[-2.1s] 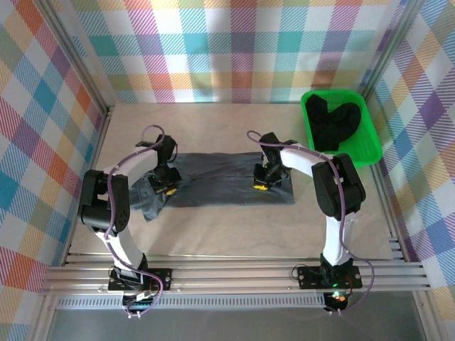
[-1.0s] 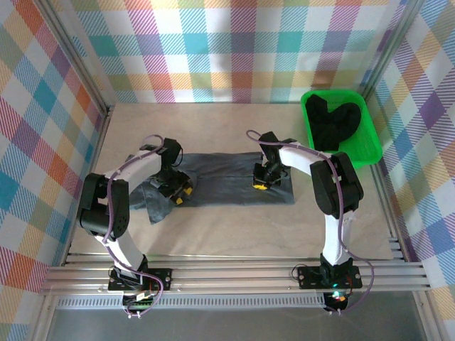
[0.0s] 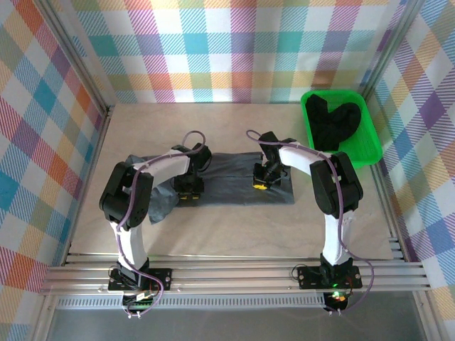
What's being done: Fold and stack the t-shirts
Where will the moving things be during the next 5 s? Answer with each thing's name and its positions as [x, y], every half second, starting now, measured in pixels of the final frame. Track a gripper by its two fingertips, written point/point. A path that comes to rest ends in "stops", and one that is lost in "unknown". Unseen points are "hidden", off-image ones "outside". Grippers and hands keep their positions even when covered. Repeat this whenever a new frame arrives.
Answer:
robot's left gripper: [186, 197]/[193, 197] [188, 196]/[189, 196] [198, 195]/[198, 195] [198, 195]/[208, 192] [136, 188]/[142, 182] [144, 194]/[150, 189] [146, 189]/[150, 185] [151, 189]/[152, 188] [142, 172]/[142, 172] [135, 169]/[136, 168] [126, 173]/[134, 169]

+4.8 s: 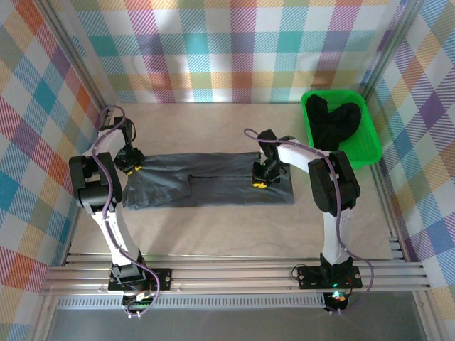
gray t-shirt: [207, 180] [207, 180] [208, 176] [230, 180] [238, 176] [237, 173] [237, 173] [238, 172] [237, 175] [236, 169] [235, 153]
robot's left gripper: [130, 172]/[135, 169] [140, 178]/[144, 175] [160, 183]/[162, 181] [202, 145]/[204, 143] [227, 127]/[233, 120] [197, 123]/[208, 115] [197, 235]/[210, 228] [217, 232]/[219, 231] [213, 239]/[213, 239] [214, 212]/[214, 212] [210, 164]/[214, 160]
robot's right gripper: [255, 185]/[258, 186] [264, 167]/[267, 168] [276, 167]/[277, 168] [271, 218]/[273, 218] [242, 218]/[246, 219] [263, 209]/[271, 212] [265, 229]/[274, 232] [264, 230]/[273, 232] [267, 234]/[267, 234] [264, 215]/[264, 215] [260, 165]/[261, 166]

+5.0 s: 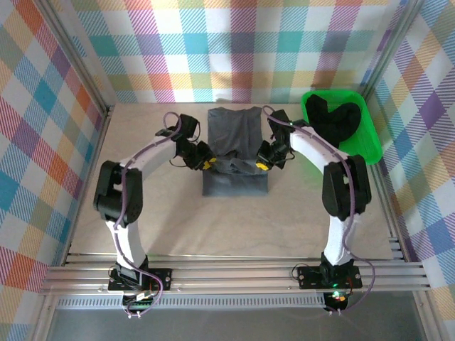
gray t-shirt: [235, 153] [235, 153] [235, 146] [235, 139] [233, 148] [230, 170] [229, 179] [229, 168] [229, 158] [227, 153] [203, 146]
robot's left gripper: [210, 164]/[213, 161] [195, 186]/[204, 176] [202, 201]/[209, 191] [212, 179]/[213, 178] [204, 135]/[205, 135] [201, 228]/[202, 227] [200, 205]/[200, 205] [200, 138]/[203, 133] [218, 166]/[226, 153] [250, 177]/[254, 161] [229, 156]/[229, 155]
robot's right gripper: [260, 166]/[261, 166] [263, 171]/[277, 180] [258, 190]/[268, 197] [258, 178]/[258, 178] [259, 128]/[259, 128] [264, 216]/[264, 216] [261, 194]/[261, 194] [248, 120]/[253, 126] [258, 137]/[268, 146] [276, 164]/[285, 173] [279, 168]/[288, 177]

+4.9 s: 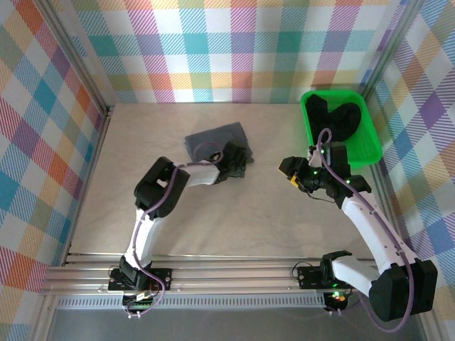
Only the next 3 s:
gray t-shirt: [218, 151] [144, 129] [142, 128] [140, 127] stops
robot's left gripper: [243, 160]/[243, 160] [165, 143]/[165, 142] [155, 142]/[157, 140] [139, 147]/[155, 128] [113, 191]/[137, 176] [130, 186]/[154, 179] [137, 174]/[161, 169]
robot's right gripper: [279, 167]/[288, 176] [277, 167]/[284, 176] [273, 161]/[281, 170] [272, 141]/[282, 156] [300, 161]/[322, 172] [305, 179]/[329, 182] [303, 166]/[326, 168]

